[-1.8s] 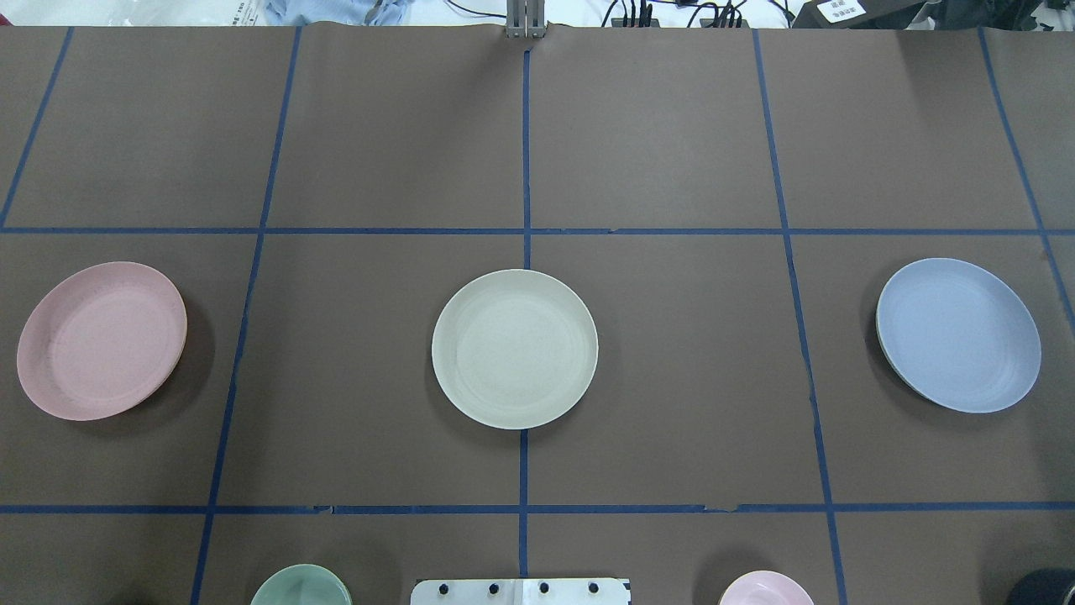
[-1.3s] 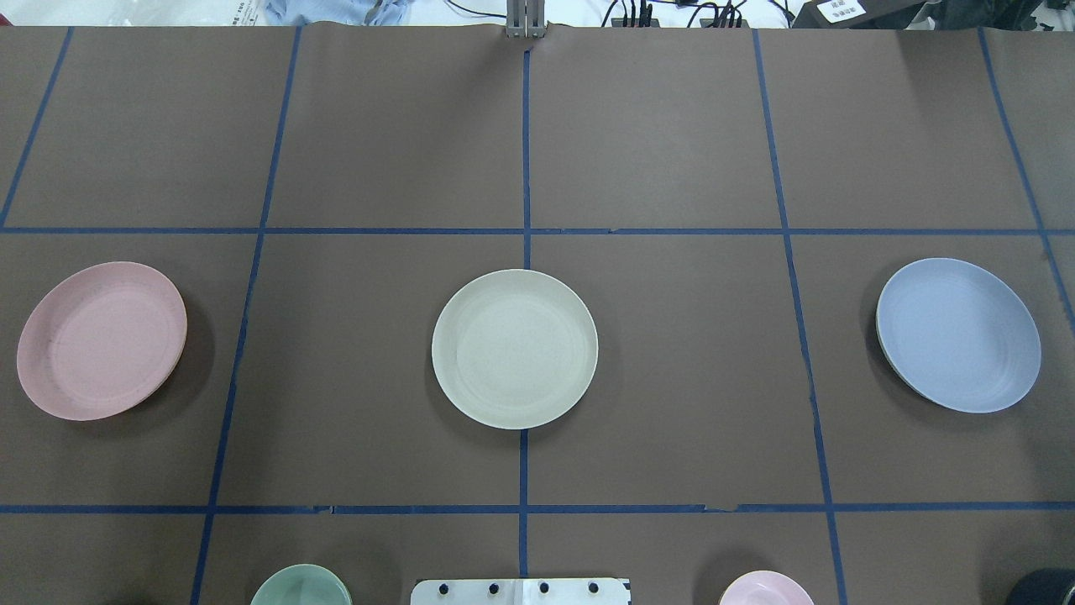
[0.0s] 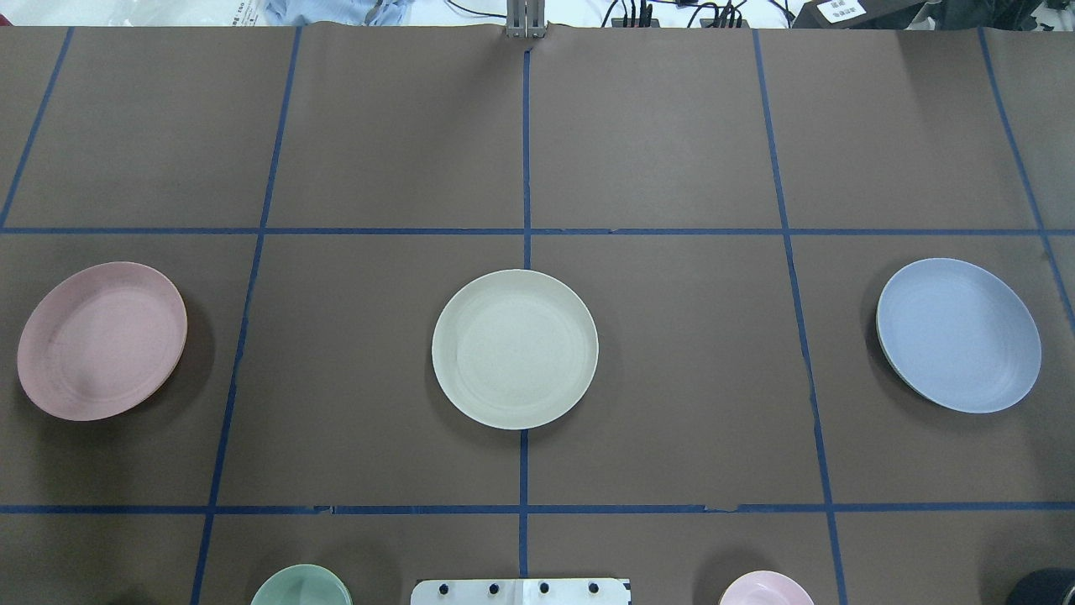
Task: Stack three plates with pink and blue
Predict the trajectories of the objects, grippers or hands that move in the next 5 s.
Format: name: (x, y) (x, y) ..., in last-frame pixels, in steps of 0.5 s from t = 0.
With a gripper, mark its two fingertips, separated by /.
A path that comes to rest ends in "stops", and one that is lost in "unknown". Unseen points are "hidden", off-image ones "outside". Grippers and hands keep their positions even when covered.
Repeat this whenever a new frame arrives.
pink plate: (102, 341) (102, 341) (105, 342) (107, 354) (139, 348) (251, 301) (386, 300) (525, 327) (525, 329) (517, 338) (512, 346)
robot's left gripper: outside (1, 301)/(36, 322) (41, 318)/(69, 332) (62, 327)/(68, 330) (86, 317)/(87, 317) (176, 268)/(178, 268) (364, 282)/(367, 282) (448, 316)/(451, 316) (447, 316)/(450, 316) (438, 318)/(441, 318) (398, 314)/(440, 319)

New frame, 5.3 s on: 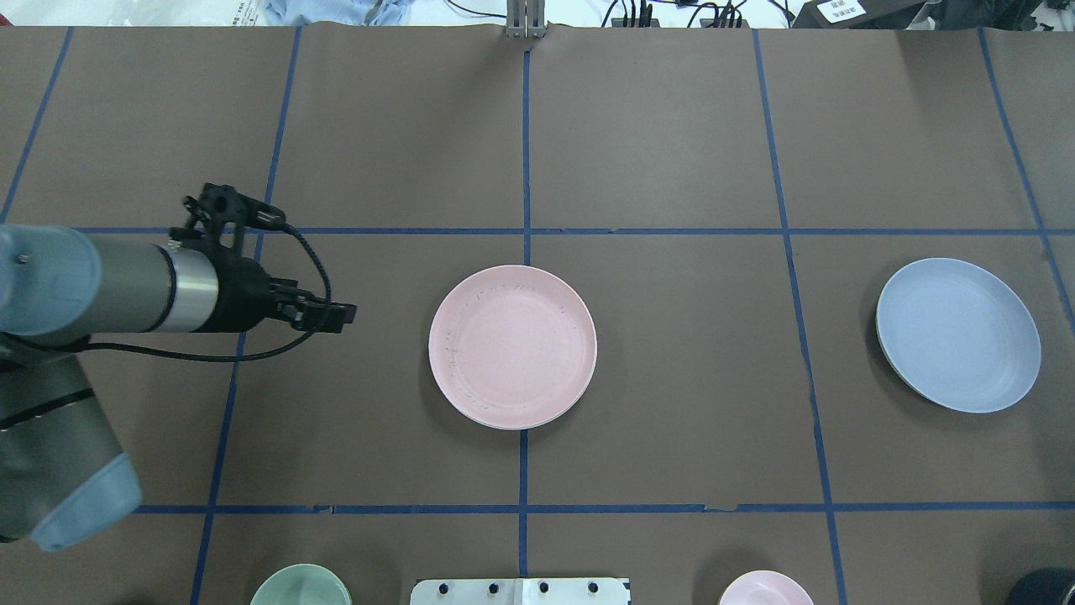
blue plate: (959, 334) (959, 334) (959, 334) (960, 336) (937, 319) (898, 292) (850, 268) (704, 279) (585, 300) (524, 330) (512, 346)
robot's left gripper: (295, 289)/(347, 313) (226, 280)/(276, 311) (222, 277)/(273, 308) (222, 276)/(272, 307) (220, 274)/(270, 305) (146, 233)/(195, 264) outside outside stops
robot's right gripper: outside outside (1028, 344)/outside (1026, 353)/(1051, 352) (1014, 338)/(1018, 338) (991, 310)/(993, 310) (922, 270)/(924, 271) (790, 276)/(792, 277) (647, 310)/(650, 311) (598, 338)/(601, 339) (564, 326)/(601, 335)

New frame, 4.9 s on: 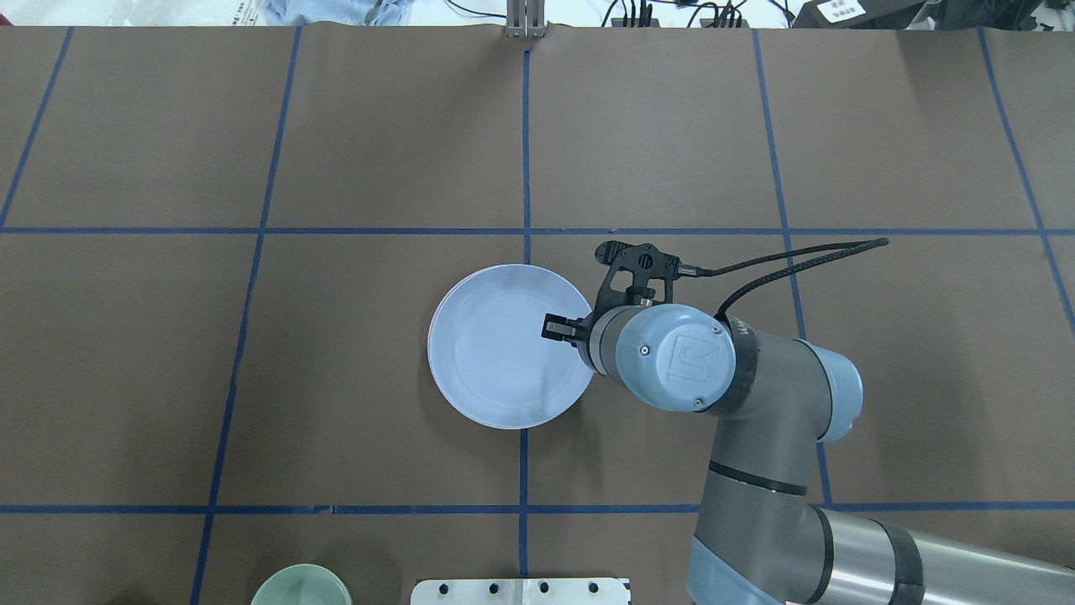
robot's right gripper: (568, 332)/(596, 339) (624, 242)/(690, 256) (854, 155)/(923, 148) outside outside outside outside outside stops

